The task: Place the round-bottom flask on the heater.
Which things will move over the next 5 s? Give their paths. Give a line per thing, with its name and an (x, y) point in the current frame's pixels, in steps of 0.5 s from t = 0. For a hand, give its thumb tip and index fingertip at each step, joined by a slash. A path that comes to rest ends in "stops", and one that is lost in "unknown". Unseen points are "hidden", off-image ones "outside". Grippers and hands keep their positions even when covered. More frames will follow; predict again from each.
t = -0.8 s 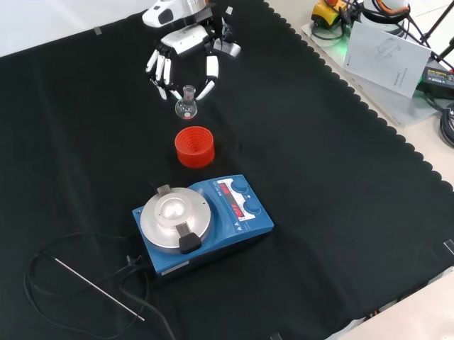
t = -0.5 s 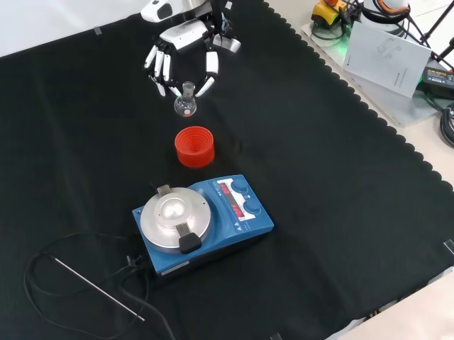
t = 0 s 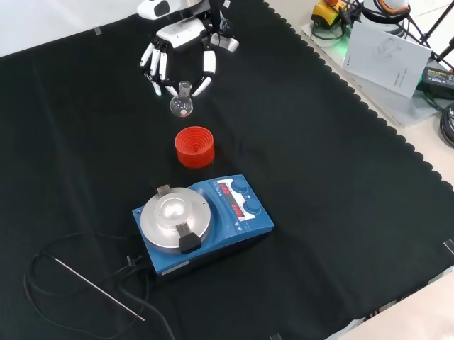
clear glass round-bottom flask: (182, 101) (173, 110) (161, 119) (151, 137) (157, 155) (165, 171) (170, 184) (172, 194) (173, 200) stops
white five-fingered robot hand: (192, 96)/(177, 96) (184, 105)/(169, 105) (171, 113)/(156, 113) (162, 131)/(146, 132) (168, 148)/(151, 151) (176, 164)/(159, 168) (180, 177)/(164, 182) (182, 188)/(166, 193) (184, 193)/(167, 199) stops

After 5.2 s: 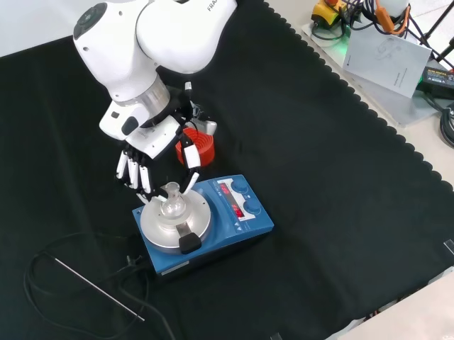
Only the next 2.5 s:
white five-fingered robot hand: (183, 195)/(167, 200) (183, 195)/(167, 200) (185, 196)/(167, 201) (182, 193)/(166, 202) (182, 190)/(162, 202) (182, 183)/(148, 202)

